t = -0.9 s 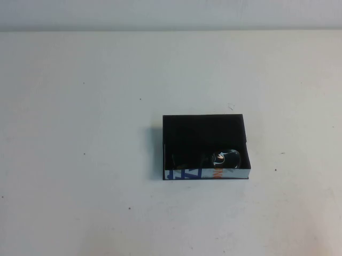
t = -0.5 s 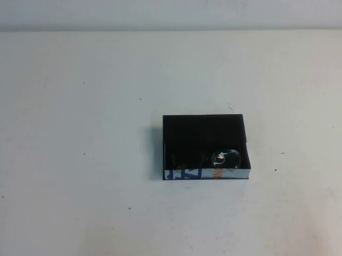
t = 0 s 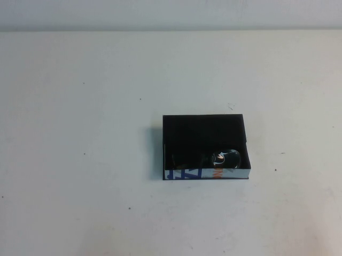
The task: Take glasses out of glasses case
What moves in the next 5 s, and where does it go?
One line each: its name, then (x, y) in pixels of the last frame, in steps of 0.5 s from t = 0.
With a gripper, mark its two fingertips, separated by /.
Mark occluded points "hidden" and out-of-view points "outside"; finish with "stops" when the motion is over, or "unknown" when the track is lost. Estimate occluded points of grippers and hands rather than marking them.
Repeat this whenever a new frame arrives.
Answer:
black-framed glasses: (206, 160) (206, 160) (206, 160) (206, 160) (207, 162) (207, 165) (207, 166) (207, 166) (215, 129) (272, 155) (310, 183)
robot's right gripper: outside outside outside outside (265, 146)/(265, 146) (218, 159)/(216, 147) (207, 164)/(206, 150) (205, 170)/(204, 157) (207, 137)/(207, 135) (299, 143)/(302, 143) (310, 187)/(313, 187)

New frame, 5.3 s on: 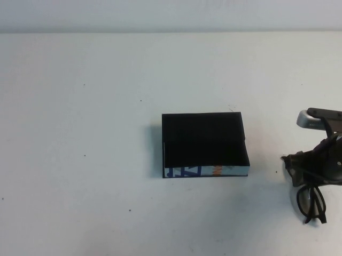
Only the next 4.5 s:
robot's right gripper: (299, 188)/(313, 190) outside outside outside outside stops

